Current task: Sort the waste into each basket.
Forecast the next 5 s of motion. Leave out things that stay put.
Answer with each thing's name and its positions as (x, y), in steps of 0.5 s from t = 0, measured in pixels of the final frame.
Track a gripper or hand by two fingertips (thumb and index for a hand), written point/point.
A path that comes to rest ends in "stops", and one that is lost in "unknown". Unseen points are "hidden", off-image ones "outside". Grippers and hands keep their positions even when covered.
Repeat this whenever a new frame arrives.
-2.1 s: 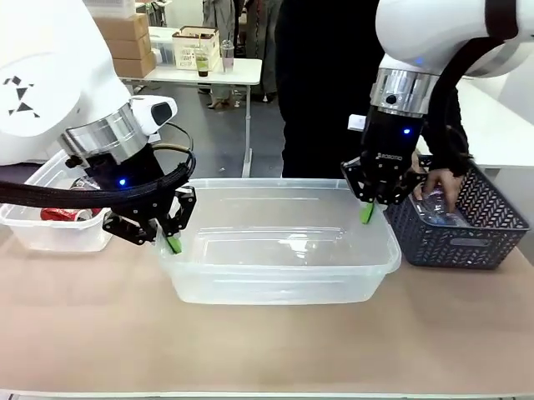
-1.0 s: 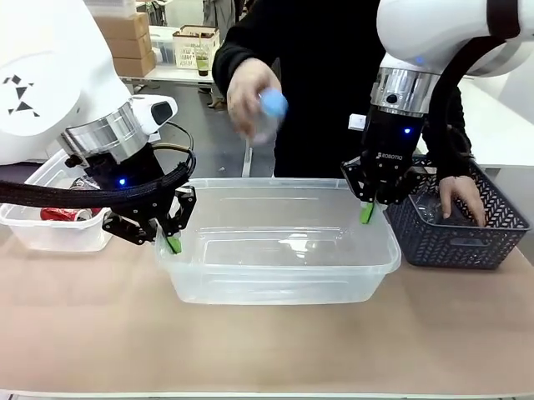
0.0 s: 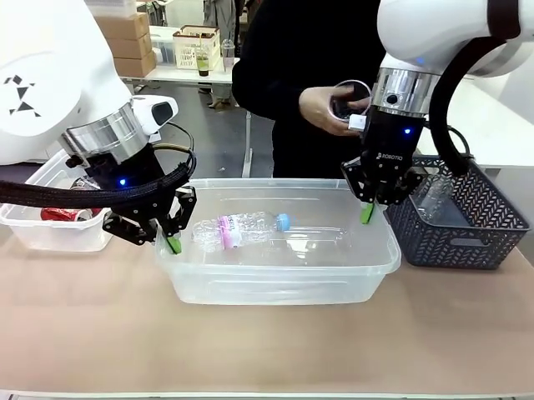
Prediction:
large clear plastic bin: (278, 241) (278, 241) (278, 241) (278, 241) (278, 241) (278, 241) (277, 236) (276, 213) (274, 190) (275, 185) (276, 185)
water bottle with blue cap and pink label: (240, 230) (239, 231) (237, 228) (236, 227) (235, 228) (234, 229) (233, 225) (235, 204) (237, 183) stops
clear plastic cup: (350, 101) (271, 211) (253, 249) (252, 255) (249, 257) (246, 258) (243, 255) (244, 232) (246, 209) (247, 204) (248, 204)
large clear plastic jar: (433, 199) (427, 198) hidden (259, 102) (267, 137) (278, 182) (286, 213) (285, 191) (283, 169) (283, 164) (284, 164)
hand on the left: (367, 102)/(359, 133) (287, 196)/(270, 212) (304, 115)/(304, 134) (279, 87)/(262, 110) (258, 102)/(240, 123) (243, 122)/(230, 138) (230, 138)/(223, 152) (224, 135)/(223, 156) (219, 131)/(224, 161) stops
hand on the right: (349, 105)/(365, 117) (407, 165)/(433, 194) outside (339, 110)/(338, 128) (332, 122)/(330, 137) (323, 137)/(320, 147) (317, 147)/(313, 157) (324, 143)/(316, 162) (330, 139)/(319, 168) stops
robot's left gripper: (177, 249)/(175, 250) (177, 249)/(175, 250) (177, 249)/(175, 250) (177, 249)/(175, 250) (177, 250)/(175, 250) (177, 250)/(175, 250) (177, 250)/(175, 250) (177, 250)/(175, 251) (189, 198)/(187, 198) (197, 194)/(195, 195) (197, 194)/(195, 194)
robot's right gripper: (367, 222)/(364, 222) (367, 222)/(364, 222) (367, 222)/(364, 222) (367, 222)/(364, 222) (367, 223)/(364, 222) (367, 223)/(364, 222) (367, 223)/(364, 222) (366, 222)/(364, 222) (352, 178)/(350, 177) (349, 173)/(346, 173) (349, 172)/(347, 172)

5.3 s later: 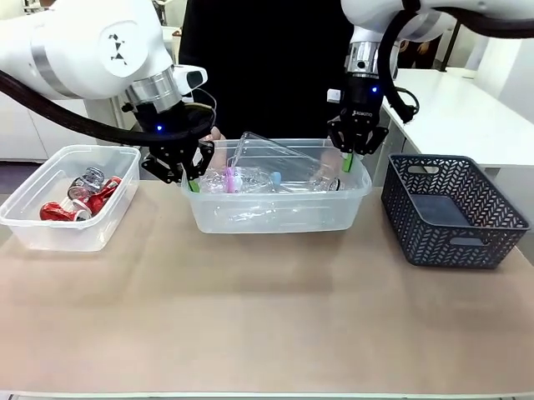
large clear plastic bin: (276, 185) (279, 186) (279, 189) (278, 190) (278, 191) (276, 192) (270, 181) (259, 153) (197, 178) (169, 202) (169, 202)
water bottle with blue cap and pink label: (240, 180) (243, 181) (243, 184) (243, 185) (242, 186) (241, 187) (242, 174) (248, 140) (203, 173) (192, 195) (192, 195)
clear plastic cup: (249, 204) (252, 205) (251, 208) (251, 208) (251, 209) (250, 210) (246, 195) (239, 157) (183, 182) (150, 202) (150, 202)
large clear plastic jar: (285, 164) (288, 165) (286, 169) (286, 170) (285, 171) (284, 172) (280, 163) (272, 138) (214, 162) (182, 193) (182, 193)
hand on the left: (216, 132)/(224, 163) (219, 133)/(227, 164) (219, 137)/(228, 166) (219, 137)/(228, 166) (219, 138)/(228, 167) (216, 140)/(226, 169) (203, 132)/(214, 161) (180, 109)/(190, 136) (204, 129)/(193, 150) (189, 150)/(197, 159) outside
hand on the right: (330, 139)/(319, 171) (335, 138)/(322, 171) (335, 143)/(323, 174) (335, 143)/(322, 175) (334, 143)/(322, 176) (333, 144)/(322, 177) (334, 142)/(324, 177) (340, 133)/(330, 177) (249, 173)/(246, 209) (311, 162)/(308, 169) (342, 181)/(344, 188)
robot's left gripper: (197, 194)/(195, 194) (216, 184)/(181, 190) (209, 174)/(172, 181) (211, 171)/(167, 180) (211, 171)/(167, 180) (211, 170)/(167, 178) (186, 149)/(133, 158) (175, 159)/(121, 167) (144, 142)/(103, 179) (5, 23)/(21, 110) (35, 55)/(38, 136)
robot's right gripper: (349, 172)/(347, 172) (365, 160)/(351, 158) (381, 163)/(347, 157) (383, 163)/(342, 156) (383, 163)/(342, 156) (383, 162)/(343, 156) (438, 174)/(392, 165) (463, 201)/(415, 194) (467, 185)/(440, 144) outside outside

